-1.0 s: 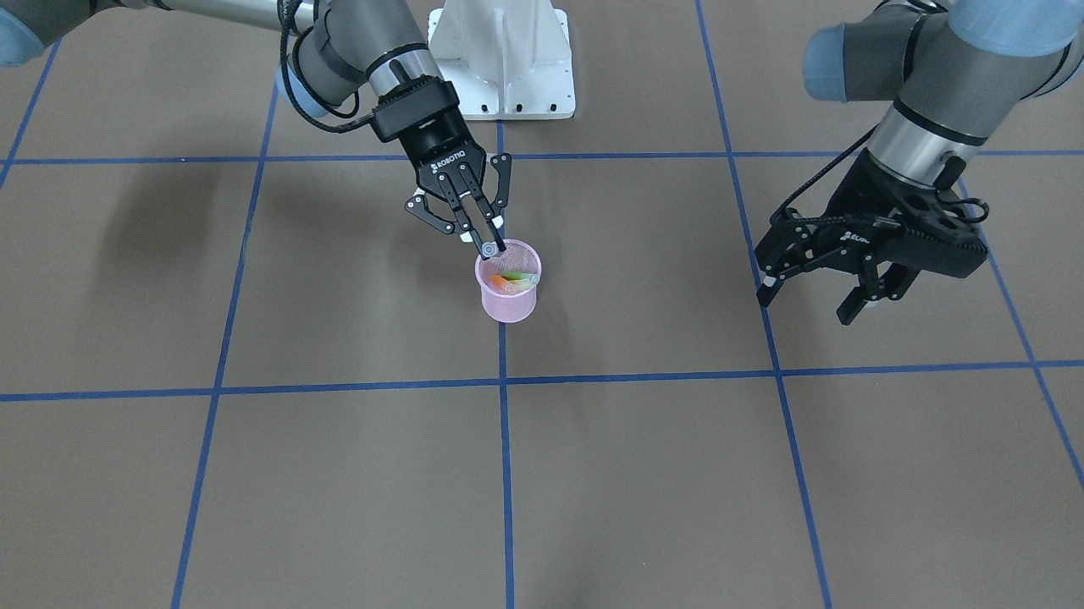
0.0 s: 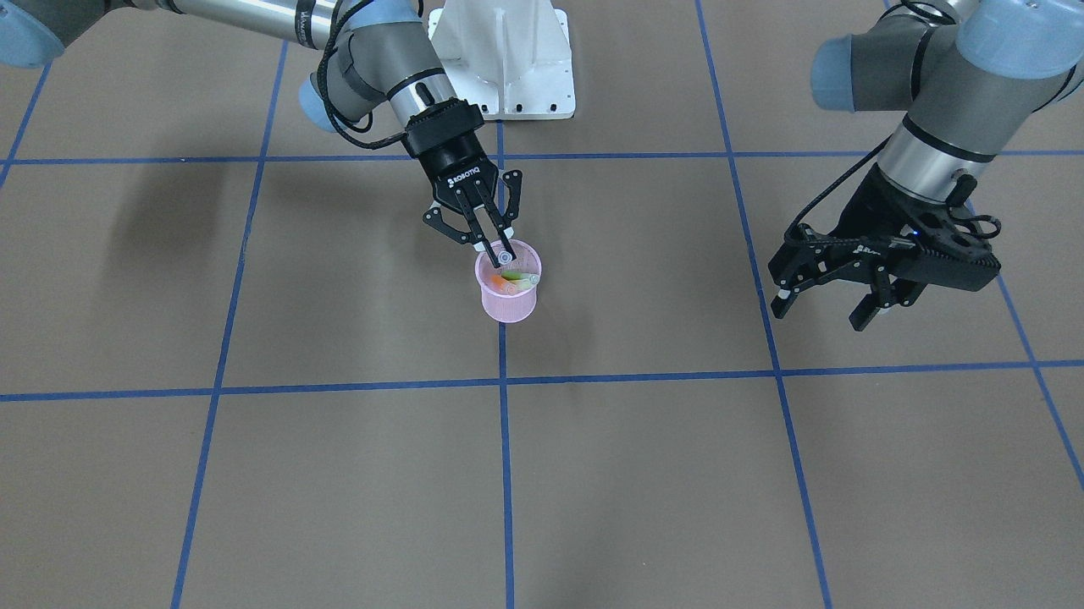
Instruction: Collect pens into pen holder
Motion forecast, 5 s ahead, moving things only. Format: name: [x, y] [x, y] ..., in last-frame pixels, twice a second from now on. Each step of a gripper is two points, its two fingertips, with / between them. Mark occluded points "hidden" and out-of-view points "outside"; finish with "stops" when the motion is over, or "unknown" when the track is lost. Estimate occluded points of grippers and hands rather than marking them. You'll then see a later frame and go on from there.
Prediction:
purple pen: [500, 252] [502, 264] [505, 275] stops
robot's left gripper: [851, 328]/[777, 316] [854, 329]/[780, 317] [913, 330]/[835, 321] outside/[991, 312] outside outside outside outside outside stops
robot's right gripper: [516, 264]/[504, 270] [522, 258]/[497, 271] [532, 223]/[470, 257] [391, 268]/[317, 285] [114, 318]/[19, 330] outside outside outside outside stops

